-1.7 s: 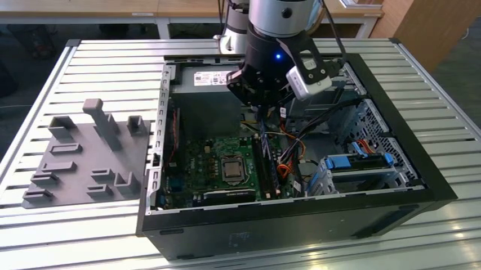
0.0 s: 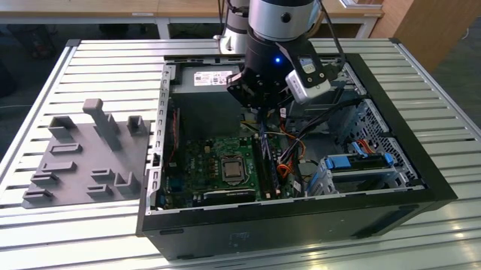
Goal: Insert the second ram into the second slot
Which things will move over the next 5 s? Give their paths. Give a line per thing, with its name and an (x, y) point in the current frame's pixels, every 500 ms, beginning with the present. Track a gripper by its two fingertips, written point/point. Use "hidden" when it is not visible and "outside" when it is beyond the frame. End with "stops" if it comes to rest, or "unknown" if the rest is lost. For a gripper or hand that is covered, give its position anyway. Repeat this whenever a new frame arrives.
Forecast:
dark RAM stick: (264, 141) (263, 142) (263, 143) (262, 145) (262, 146) (262, 147) (262, 148) (262, 149) (261, 151) (261, 153) (261, 155)
gripper: (263, 121)/(261, 121) (263, 122)/(261, 122) (262, 123)/(260, 123) (260, 125)/(258, 125) (259, 126)/(257, 126) (259, 126)/(257, 126) (259, 127)/(257, 127) (258, 129)/(257, 129) (258, 132)/(256, 132) (257, 136)/(255, 136) (258, 138)/(256, 138)

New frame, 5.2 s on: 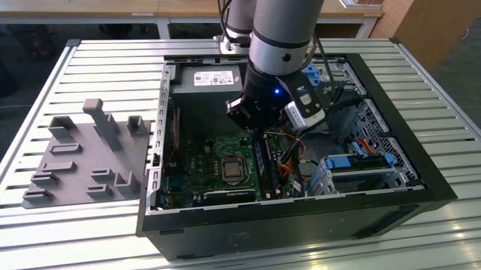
dark RAM stick: (262, 156) (261, 158) (261, 159) (262, 160) (260, 161) (260, 162) (260, 164) (261, 164) stops
gripper: (258, 139)/(256, 139) (258, 142)/(256, 142) (258, 143)/(256, 143) (259, 143)/(258, 144) (259, 145)/(257, 145) (259, 148)/(257, 148) (260, 149)/(258, 149) (261, 149)/(259, 149) (261, 151)/(259, 152) stops

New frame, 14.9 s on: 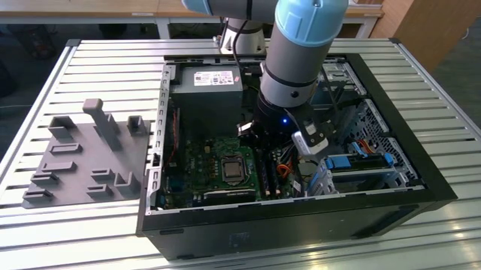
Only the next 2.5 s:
gripper: (264, 157)/(263, 157) (264, 156)/(264, 156) (264, 154)/(264, 154) (265, 152)/(264, 152) (265, 150)/(265, 150) (266, 148)/(265, 148)

